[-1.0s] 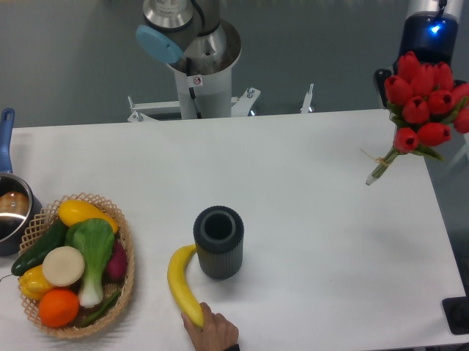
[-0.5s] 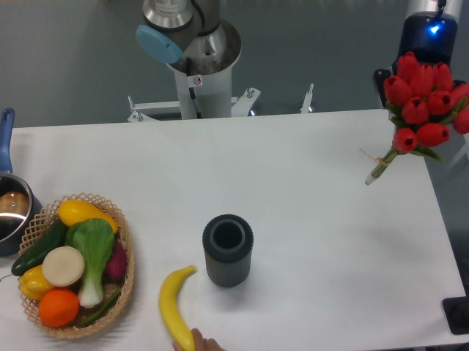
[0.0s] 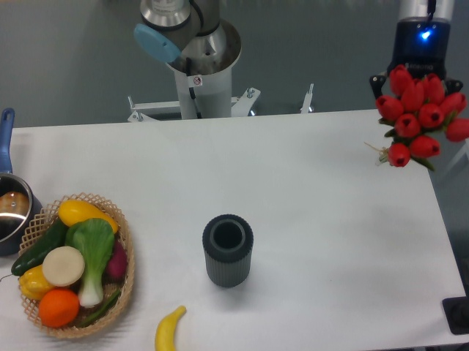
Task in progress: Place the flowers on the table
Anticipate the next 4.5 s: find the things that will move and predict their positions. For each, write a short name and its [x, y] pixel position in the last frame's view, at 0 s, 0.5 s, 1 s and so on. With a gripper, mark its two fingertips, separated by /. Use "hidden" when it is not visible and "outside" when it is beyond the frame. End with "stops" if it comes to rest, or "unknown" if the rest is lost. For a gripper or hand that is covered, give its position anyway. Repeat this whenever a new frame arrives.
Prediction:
red tulip bouquet: [418, 118] [391, 162] [373, 186] [354, 210] [336, 234] [334, 239] [332, 244] stops
yellow banana: [166, 344] [166, 348] [157, 349] [148, 349] [139, 350] hidden hidden hidden hidden hidden
gripper: [418, 138]/[397, 137] [393, 168]/[372, 166] [375, 201]/[356, 196] [363, 215]/[346, 210] [351, 224]/[335, 218] [344, 232]/[329, 225] [354, 235]/[329, 225] [392, 209]/[347, 198] [423, 148]/[375, 136] [436, 93]/[391, 76]

